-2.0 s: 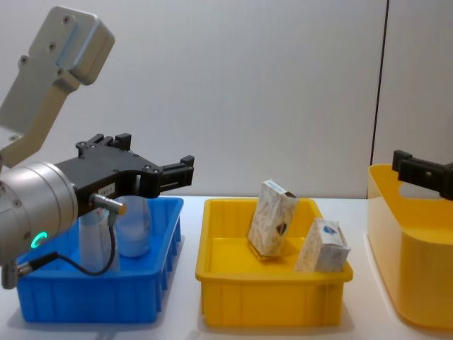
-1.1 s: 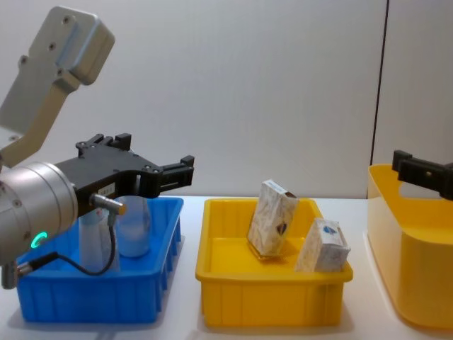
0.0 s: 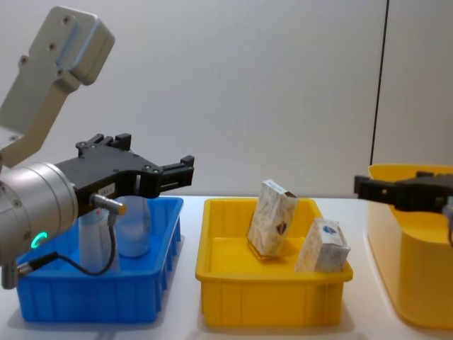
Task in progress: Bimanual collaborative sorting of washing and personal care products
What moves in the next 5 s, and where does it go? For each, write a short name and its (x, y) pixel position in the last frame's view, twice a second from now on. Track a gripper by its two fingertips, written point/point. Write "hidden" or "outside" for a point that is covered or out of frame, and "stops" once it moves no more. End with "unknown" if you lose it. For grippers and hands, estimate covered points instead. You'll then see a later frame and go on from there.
white soap box: (322, 252) (322, 252) (322, 252) (320, 252) (315, 252) (308, 253) (311, 240) (330, 208) (350, 176) (362, 157) hidden
right gripper: (359, 186)/(421, 179) (338, 204)/(390, 198) (318, 222)/(359, 216) (303, 234)/(337, 229) (295, 239)/(330, 233) (292, 242)/(319, 235) (300, 227)/(319, 221) (321, 189)/(339, 184) (341, 151)/(359, 147) (354, 128)/(371, 125) outside

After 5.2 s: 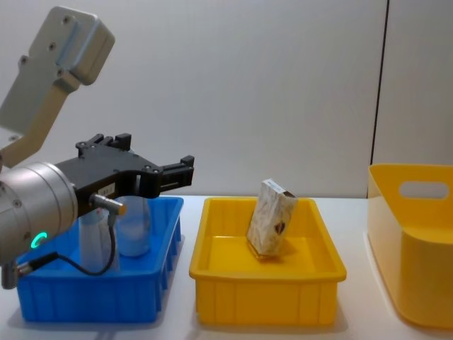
blue and white tube with red stripe: (98, 224) (98, 224) (98, 224) (98, 224) (98, 224) (98, 224) (98, 224) (95, 224) (90, 223) (98, 204) (119, 159)
left gripper: (125, 142)/(189, 169) (125, 142)/(189, 169) (106, 145)/(172, 169) (87, 148)/(155, 170) (71, 156)/(140, 174) (64, 183)/(130, 195) (64, 200)/(127, 212) (71, 213)/(116, 221) (82, 220)/(106, 223) (93, 200)/(111, 203) (114, 153)/(132, 155)

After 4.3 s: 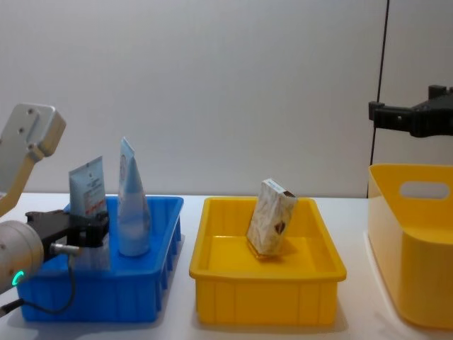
blue and white tube with red stripe: (90, 222) (110, 177) (131, 132) (176, 104) (216, 87) (233, 82) (238, 80) stops
left gripper: (85, 220)/(103, 222) (105, 172)/(124, 175) (126, 124)/(144, 127) (173, 96)/(190, 98) (212, 79)/(230, 80) (230, 73)/(247, 74) (235, 71)/(253, 72) stops
right gripper: (373, 111)/(433, 94) (373, 111)/(433, 94) (373, 111)/(433, 94) (373, 111)/(433, 94) (372, 111)/(433, 94) (359, 112)/(416, 95) (326, 120)/(377, 101) (294, 130)/(339, 108) (263, 140)/(303, 115) (241, 146)/(279, 120) (229, 147)/(258, 125)

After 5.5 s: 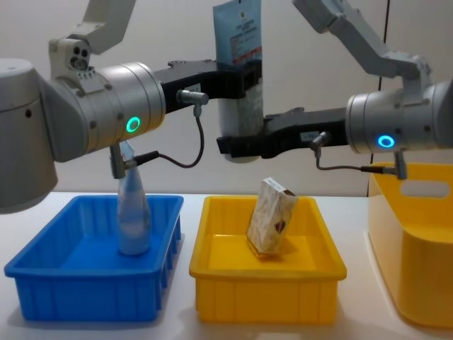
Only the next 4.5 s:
blue and white tube with red stripe: (239, 79) (241, 73) (268, 69) (316, 74) (376, 78) (437, 99) (447, 167) (448, 218) stops
left gripper: (237, 70)/(256, 71) (222, 66)/(270, 72) (214, 64)/(275, 73) stops
right gripper: (222, 145)/(237, 132) (222, 139)/(236, 127) (246, 133)/(260, 123) (290, 132)/(306, 124) (346, 132)/(362, 126) (408, 149)/(426, 144) (425, 168)/(445, 159) (430, 176)/(452, 165) (434, 173)/(452, 161) (445, 160)/(452, 149)

